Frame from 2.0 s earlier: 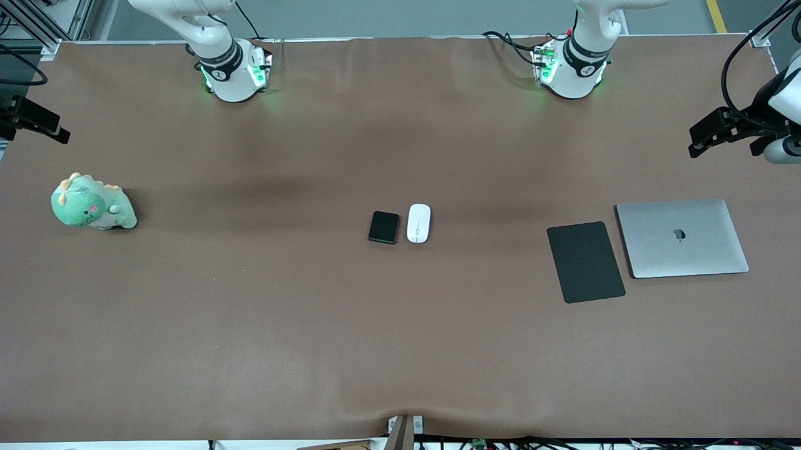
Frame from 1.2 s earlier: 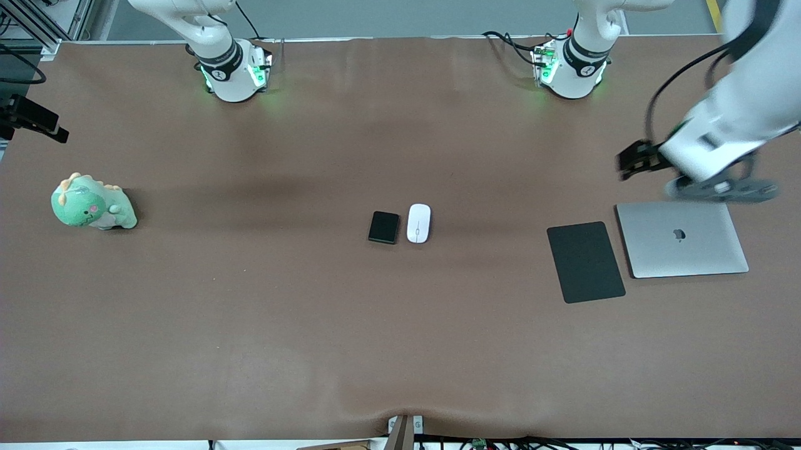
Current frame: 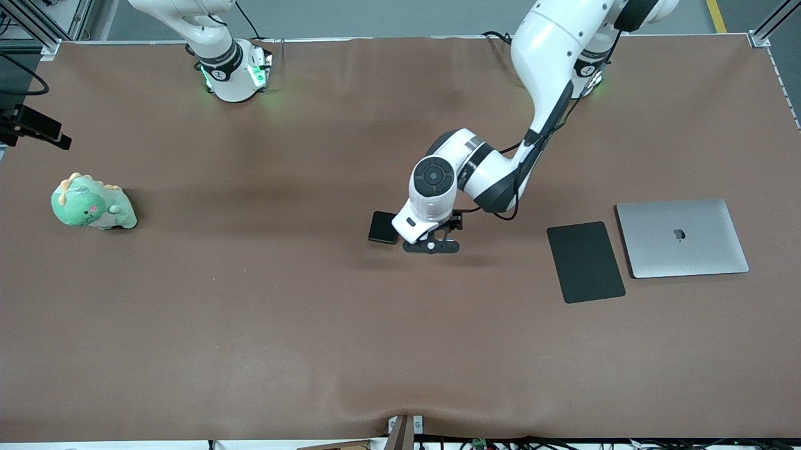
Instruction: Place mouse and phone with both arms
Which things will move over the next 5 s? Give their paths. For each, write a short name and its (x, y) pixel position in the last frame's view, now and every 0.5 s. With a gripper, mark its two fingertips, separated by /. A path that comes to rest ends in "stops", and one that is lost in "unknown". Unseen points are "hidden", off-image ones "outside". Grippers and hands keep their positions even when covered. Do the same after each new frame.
robot's left gripper: (413, 229)/(447, 229) (399, 226)/(431, 226) (404, 223)/(431, 223) (417, 225)/(437, 224) (513, 261)/(536, 255) (562, 268)/(583, 262) (578, 270)/(599, 265) (573, 272)/(601, 266) (616, 281)/(657, 269) (673, 229)/(729, 220) (691, 163)/(751, 162)
robot's right gripper: (19, 142)/(69, 145) (36, 156)/(83, 159) (66, 176)/(112, 177) (109, 195)/(151, 193) (167, 207)/(209, 207) (218, 217)/(258, 215) (266, 221)/(304, 220) (313, 227)/(349, 227) (340, 231)/(375, 232) (359, 231)/(392, 233) (365, 226)/(397, 229)

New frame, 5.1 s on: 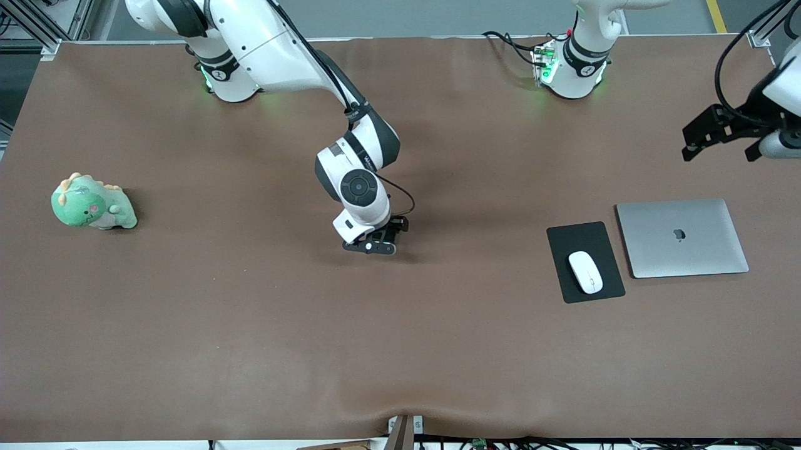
small black phone: (384, 228) hidden hidden hidden hidden (260, 235) (224, 225) (188, 217) (185, 210) stops
robot's left gripper: (688, 157)/(746, 157) (680, 138)/(738, 137) (689, 137)/(746, 135) (705, 142)/(762, 138) (715, 138)/(773, 133) (717, 124)/(775, 119) (719, 123)/(777, 117) (703, 128)/(759, 120) (685, 127)/(742, 120) stops
robot's right gripper: (366, 226)/(397, 229) (371, 226)/(401, 229) (369, 227)/(394, 231) (340, 236)/(366, 243) (309, 237)/(335, 244) (264, 230)/(291, 233) (221, 223)/(247, 224) (183, 220)/(209, 219) (175, 212)/(200, 212) (174, 210)/(201, 210) (165, 223)/(197, 223)

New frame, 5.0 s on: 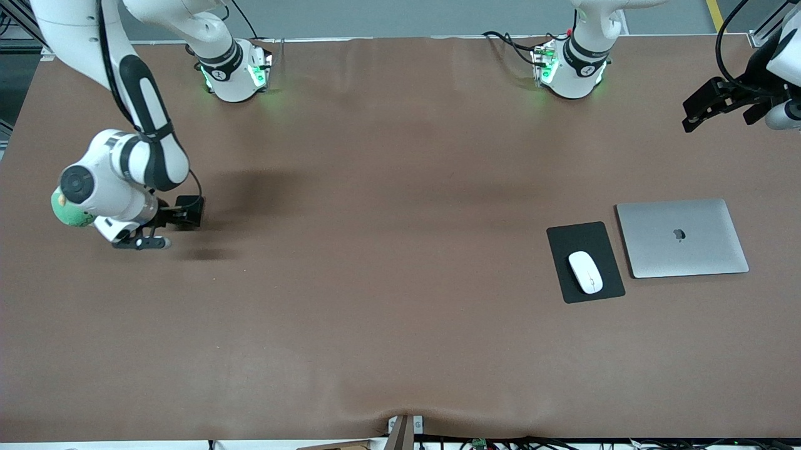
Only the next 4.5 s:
robot's right gripper: (165, 224)/(197, 223) (133, 256)/(170, 254) (109, 274)/(150, 268) (64, 264)/(110, 257) (16, 219)/(66, 211) outside/(26, 166) outside/(45, 143) (25, 138)/(73, 137) (18, 141)/(67, 140) (18, 141)/(68, 140)

